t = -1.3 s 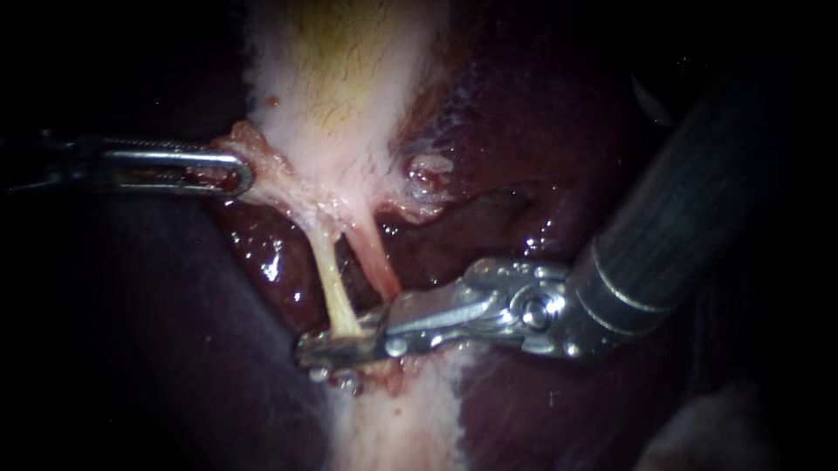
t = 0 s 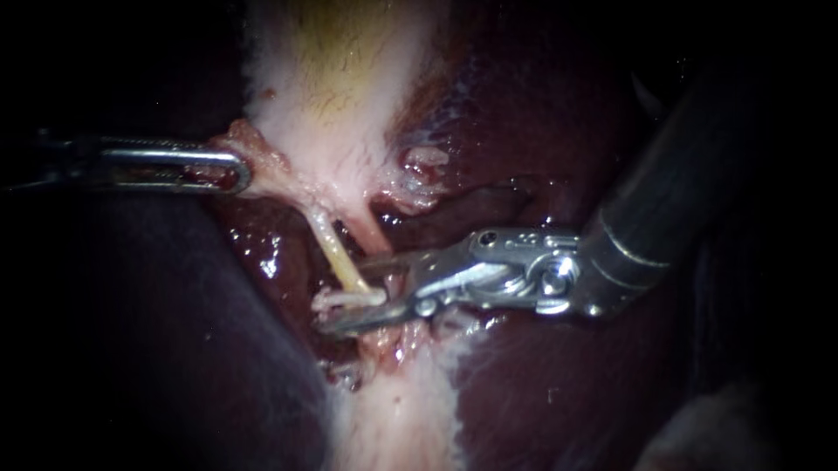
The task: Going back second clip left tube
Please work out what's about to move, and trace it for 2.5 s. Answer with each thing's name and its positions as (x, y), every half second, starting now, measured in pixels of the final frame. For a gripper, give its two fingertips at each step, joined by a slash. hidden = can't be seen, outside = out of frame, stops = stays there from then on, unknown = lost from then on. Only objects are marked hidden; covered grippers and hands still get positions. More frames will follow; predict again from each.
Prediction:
white surgical clip: (348, 300) (347, 300) (347, 301) (352, 302) (359, 304) (368, 305)
gallbladder with two tubes: (340, 131) (340, 132) (340, 133) (346, 133) (354, 134) (365, 136)
left gripper: (246, 165)/(251, 175) (245, 166)/(250, 177) (245, 167)/(250, 178) (256, 167)/(261, 177) (271, 167)/(276, 178) (296, 171)/(301, 183)
right gripper: (346, 268)/(321, 328) (373, 255)/(368, 328) (463, 225)/(465, 304) (493, 226)/(495, 308) (516, 228)/(520, 311) (516, 228)/(520, 311)

